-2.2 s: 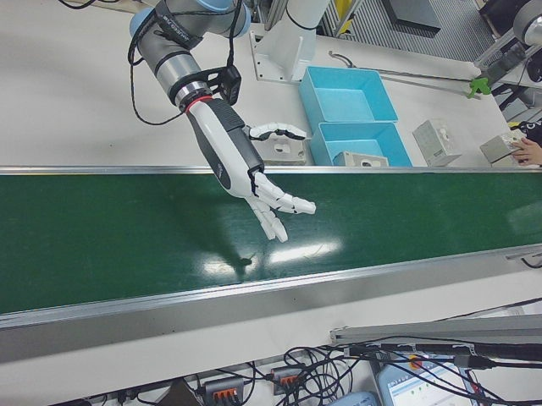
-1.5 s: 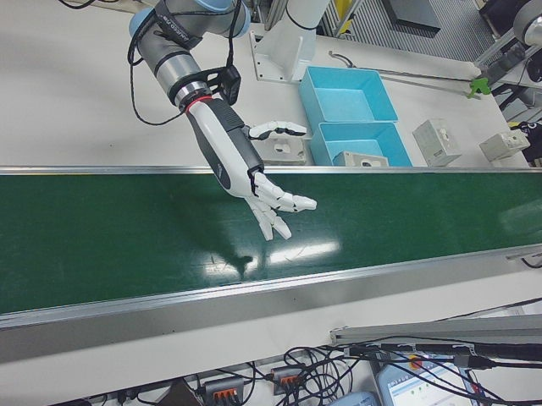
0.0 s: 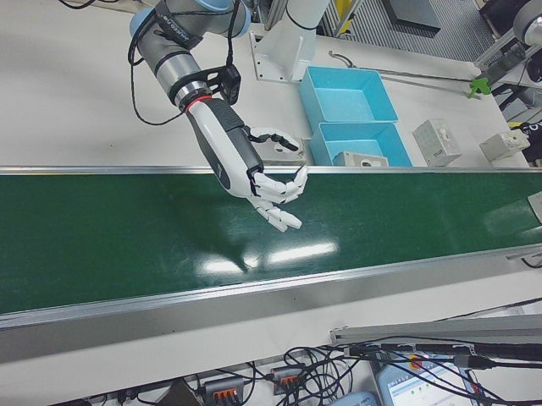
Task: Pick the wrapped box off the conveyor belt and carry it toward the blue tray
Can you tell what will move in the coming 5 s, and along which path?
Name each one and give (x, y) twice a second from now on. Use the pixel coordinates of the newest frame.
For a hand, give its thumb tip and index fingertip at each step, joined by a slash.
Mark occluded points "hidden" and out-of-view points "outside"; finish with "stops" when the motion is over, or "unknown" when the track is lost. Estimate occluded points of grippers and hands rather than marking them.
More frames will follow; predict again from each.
wrapped white box: (539, 206) (537, 206) (535, 205) (533, 204) (530, 203) (526, 202) (522, 201) (519, 200) (514, 200) (510, 200) (505, 201)
white robot hand: (298, 148)/(305, 168) (297, 149)/(306, 168) (297, 148)/(305, 167) (297, 145)/(305, 167) (297, 144)/(305, 167) (295, 145)/(303, 167) (290, 145)/(296, 169) (285, 146)/(290, 170) (283, 146)/(288, 168) (281, 147)/(285, 166) (279, 147)/(282, 164)

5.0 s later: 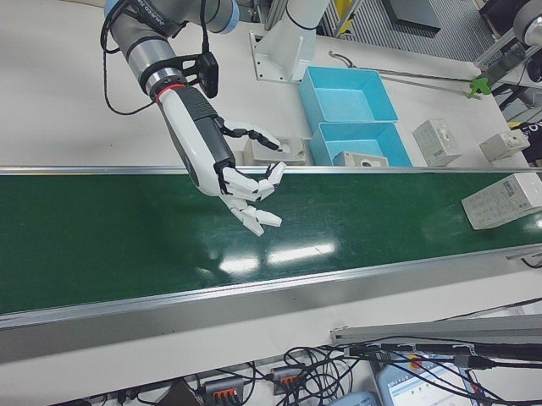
wrapped white box: (506, 200) (499, 201) (492, 201) (484, 201) (475, 202) (467, 202) (459, 203) (450, 203) (441, 204) (432, 204) (422, 205)
white robot hand: (279, 147)/(283, 164) (268, 144)/(274, 162) (263, 149)/(271, 165) (274, 157)/(282, 181) (296, 148)/(309, 205) (319, 139)/(335, 229) (313, 134)/(329, 222) (307, 130)/(323, 213) (313, 126)/(330, 203) (319, 122)/(338, 194) (325, 127)/(344, 195)

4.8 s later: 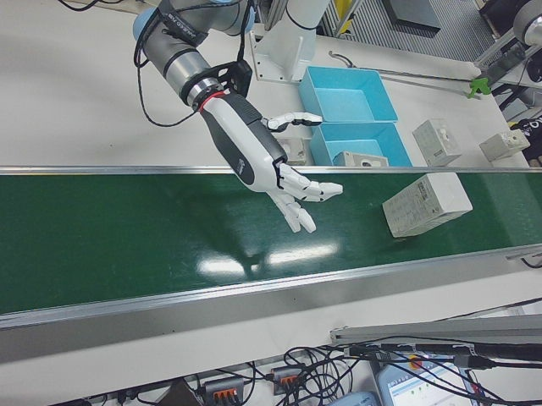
wrapped white box: (427, 205) (417, 205) (407, 205) (397, 206) (385, 206) (375, 206) (373, 200) (376, 189) (385, 161) (403, 104) (394, 118)
white robot hand: (322, 120)/(342, 189) (327, 133)/(347, 202) (333, 146)/(351, 216) (339, 159)/(355, 230) (348, 166)/(365, 228) (356, 171)/(373, 230) (360, 168)/(383, 222) (362, 157)/(396, 204) (369, 132)/(410, 172) (388, 79)/(427, 115) (400, 78)/(437, 121)

